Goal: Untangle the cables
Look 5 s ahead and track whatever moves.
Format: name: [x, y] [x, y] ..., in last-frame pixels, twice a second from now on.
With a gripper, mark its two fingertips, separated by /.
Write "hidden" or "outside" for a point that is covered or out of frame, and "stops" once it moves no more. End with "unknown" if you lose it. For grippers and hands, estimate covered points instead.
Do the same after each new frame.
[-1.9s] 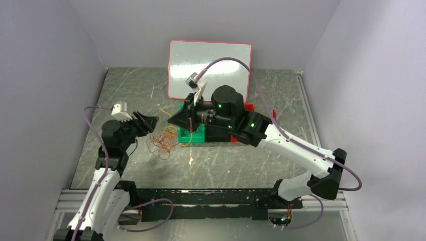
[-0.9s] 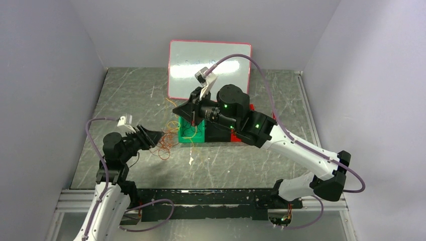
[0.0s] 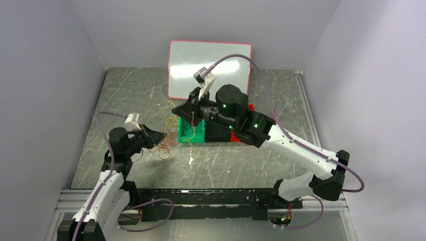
yellow cable: [178, 124] [221, 118] [249, 112] [249, 108] [250, 102] [250, 97] [248, 109] [245, 119] [242, 123] stops
robot's left gripper: [165, 134]/[165, 134] [152, 131]/[152, 131] [143, 131]/[144, 130] [130, 126]/[143, 118] [130, 120]/[146, 115] [130, 120]/[147, 117] [132, 120]/[148, 118] stops
robot's right gripper: [173, 109]/[173, 109] [212, 94]/[212, 94] [239, 92]/[240, 92] [234, 91]/[234, 91] [244, 70]/[244, 70] [253, 59]/[253, 59] [246, 89]/[247, 89] [242, 103]/[242, 103] [237, 113]/[237, 113] [236, 119]/[236, 119] [238, 119]/[238, 119]

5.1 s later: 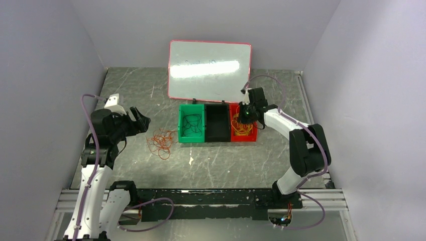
robot's right gripper: [238, 121]/[238, 121] [238, 127]/[239, 127] [239, 113]/[245, 112] [235, 126]/[241, 124] [235, 133]/[240, 132] [238, 129]/[238, 129] [236, 125]/[236, 125] [234, 115]/[239, 114] [237, 111]/[242, 110] [238, 121]/[240, 121] [236, 128]/[237, 128]

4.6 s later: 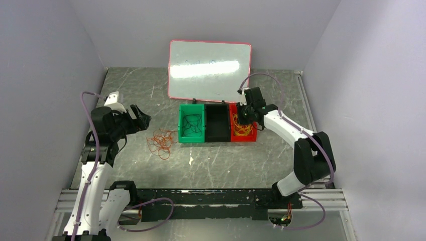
orange cable: [160, 141] [160, 141] [160, 141] [160, 141] [160, 141] [160, 141] [160, 141] [160, 141] [159, 132] [153, 127] [150, 123]
orange cable: [162, 144] [162, 144] [162, 144] [162, 144] [162, 144] [162, 144] [162, 144] [162, 143] [161, 138] [155, 134] [154, 136]
robot's left gripper: [134, 120]/[150, 117] [134, 120]/[150, 117] [134, 120]/[150, 117] [140, 126]/[154, 121] [154, 134]/[163, 131] [148, 131]/[158, 128] [151, 134]/[158, 132] [155, 131]/[155, 131] [151, 114]/[151, 114] [144, 109]/[144, 109] [139, 97]/[139, 97]
robot's right gripper: [237, 122]/[239, 122] [236, 129]/[238, 128] [241, 115]/[246, 114] [223, 117]/[228, 115] [216, 129]/[221, 127] [218, 131]/[223, 129] [218, 133]/[222, 130] [218, 133]/[222, 130] [206, 130]/[212, 126] [176, 131]/[181, 123] [162, 132]/[167, 122]

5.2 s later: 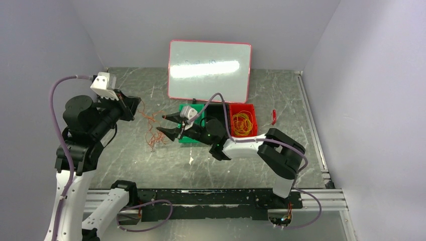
orange cable: [150, 121] [146, 113] [142, 105] [137, 96] [130, 85] [123, 74] [117, 64] [112, 60] [111, 61] [109, 65] [109, 65]
robot's left gripper: [140, 97]/[140, 97] [137, 91]/[137, 91] [127, 78]/[127, 78] [115, 58]/[115, 58] [91, 27]/[91, 27] [72, 1]/[72, 1] outside outside outside outside outside
robot's right gripper: [157, 127]/[161, 117] [143, 119]/[148, 109] [139, 116]/[141, 113] [145, 130]/[146, 128] [149, 139]/[150, 137] [153, 147]/[154, 144] [157, 153]/[158, 150] [159, 156]/[161, 152] [160, 154]/[163, 147] [164, 153]/[167, 147] [149, 144]/[153, 137]

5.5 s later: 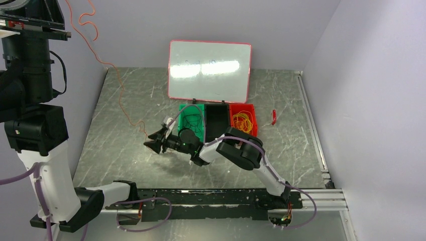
orange cable: [109, 65] [109, 65] [111, 66] [107, 65] [99, 63] [99, 67] [116, 78] [132, 89] [141, 94] stops
robot's left gripper: outside outside outside outside outside outside [89, 14]/[89, 14] [117, 40]/[117, 40] [129, 51]/[129, 52] stops
robot's right gripper: [144, 143]/[147, 137] [142, 138]/[142, 137] [153, 145]/[153, 145] [156, 150]/[156, 150] [156, 150]/[157, 149] [156, 144]/[161, 137] [166, 131]/[172, 123] [163, 116]/[170, 106] [152, 111]/[158, 101] stops

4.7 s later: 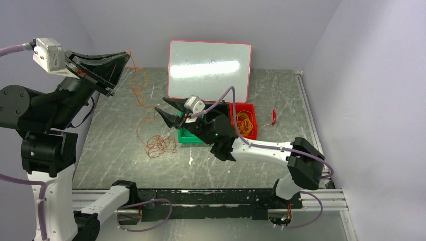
orange cable: [141, 97] [146, 96] [147, 98] [171, 94] [195, 93] [210, 99] [214, 107] [215, 109] [215, 117] [217, 122] [217, 125]
robot's left gripper: [128, 53]/[129, 53] [129, 53]/[129, 53] [129, 54]/[129, 54] [140, 82]/[143, 84] [144, 96]/[150, 98] [142, 101]/[149, 102] [142, 102]/[150, 103] [143, 102]/[150, 103] [144, 103]/[151, 105] stops
robot's right gripper: [155, 107]/[162, 98] [153, 110]/[158, 103] [158, 106]/[158, 106] [183, 84]/[184, 84] [201, 75]/[201, 75] [210, 78]/[210, 78] [215, 87]/[215, 87] [217, 90]/[217, 90] [219, 102]/[219, 102] [217, 114]/[218, 114] [213, 120]/[213, 120]

